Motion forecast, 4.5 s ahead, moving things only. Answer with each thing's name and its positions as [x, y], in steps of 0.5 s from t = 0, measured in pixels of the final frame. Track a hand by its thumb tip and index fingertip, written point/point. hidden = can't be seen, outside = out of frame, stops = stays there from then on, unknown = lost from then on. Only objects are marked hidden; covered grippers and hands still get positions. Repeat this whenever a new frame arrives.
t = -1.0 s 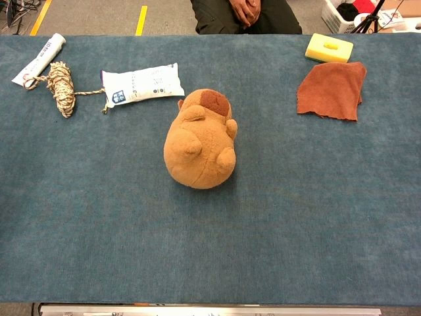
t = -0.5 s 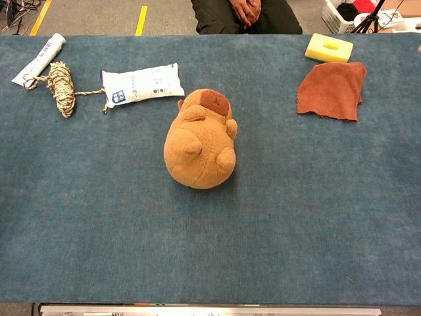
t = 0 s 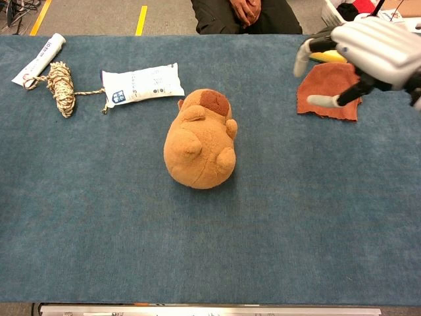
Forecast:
brown capybara plush toy: [200, 140] [200, 140] [197, 140] [193, 140] [194, 142] [192, 140] [195, 143] [190, 140] stops
five-fingered robot hand: [309, 99]/[298, 74] [226, 112]/[211, 91] [204, 115]/[190, 98] [191, 117]/[180, 106] [189, 117]/[183, 109] [192, 115]/[162, 86] [192, 121]/[179, 109] [198, 114]/[164, 79] [284, 79]/[250, 26] outside

